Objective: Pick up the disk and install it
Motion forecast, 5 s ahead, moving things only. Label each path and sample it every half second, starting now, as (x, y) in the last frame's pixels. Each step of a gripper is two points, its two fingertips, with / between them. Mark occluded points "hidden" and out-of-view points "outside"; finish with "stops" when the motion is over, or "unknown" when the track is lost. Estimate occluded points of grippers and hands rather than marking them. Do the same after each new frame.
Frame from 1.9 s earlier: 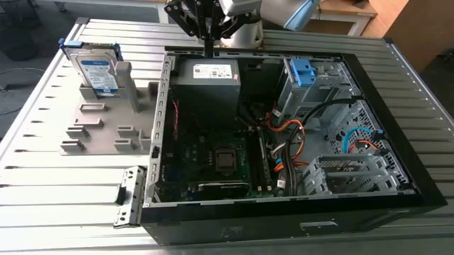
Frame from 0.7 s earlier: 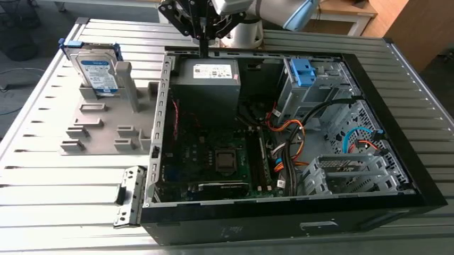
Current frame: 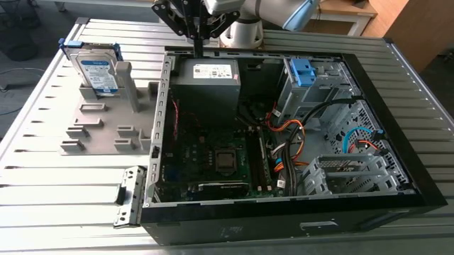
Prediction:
gripper: (201, 56)/(201, 56) (198, 56)/(198, 56) (197, 56)/(196, 56) (194, 56)/(194, 56) (192, 56)/(192, 56) (190, 56)/(190, 56) (188, 56)/(187, 56) (186, 56)/(185, 56) (184, 56)/(183, 56) (182, 55)/(181, 55) (180, 55)/(180, 55)

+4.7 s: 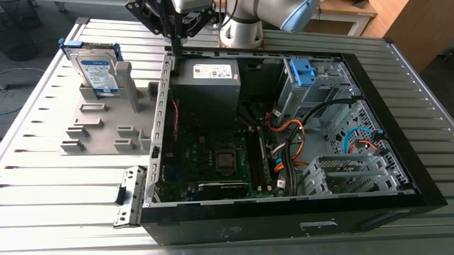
gripper: (181, 55)/(181, 55) (179, 55)/(179, 55) (178, 55)/(177, 55) (176, 55)/(176, 55) (175, 55)/(174, 55) (173, 55)/(172, 55) (171, 55)/(171, 55) (169, 55)/(169, 55) (167, 55)/(167, 55) (165, 55)/(165, 55) (164, 55)/(163, 55)

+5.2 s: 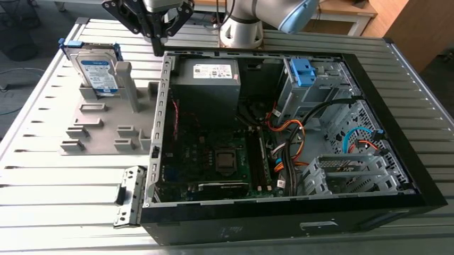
gripper: (163, 55)/(163, 55) (161, 55)/(161, 55) (160, 55)/(159, 55) (158, 55)/(157, 55) (156, 55)/(156, 55) (155, 55)/(154, 55) (153, 55)/(153, 55) (152, 55)/(152, 55) (151, 55)/(150, 55) stops

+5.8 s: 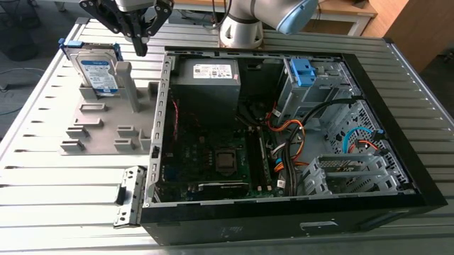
gripper: (146, 55)/(145, 55) (144, 55)/(144, 55) (143, 55)/(142, 55) (141, 55)/(141, 55) (140, 55)/(140, 55) (139, 55)/(138, 55) (138, 55)/(137, 55) (137, 55)/(136, 55) stops

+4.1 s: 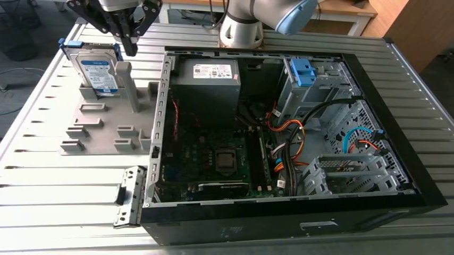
gripper: (136, 55)/(136, 55) (135, 55)/(135, 55) (134, 55)/(134, 55) (133, 55)/(132, 55) (132, 55)/(131, 55) (130, 55)/(129, 55) (127, 56)/(127, 56) (124, 56)/(124, 56) (122, 56)/(121, 56) (119, 56)/(119, 56) (117, 56)/(117, 56)

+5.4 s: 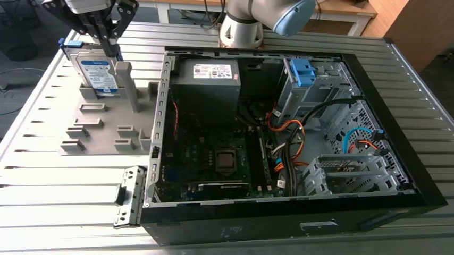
gripper: (116, 56)/(116, 56) (115, 56)/(114, 56) (113, 56)/(113, 56) (112, 56)/(112, 56) (111, 56)/(110, 56) (109, 56)/(109, 56) (108, 56)/(108, 56) (107, 56)/(106, 56) (105, 57)/(105, 56) stops

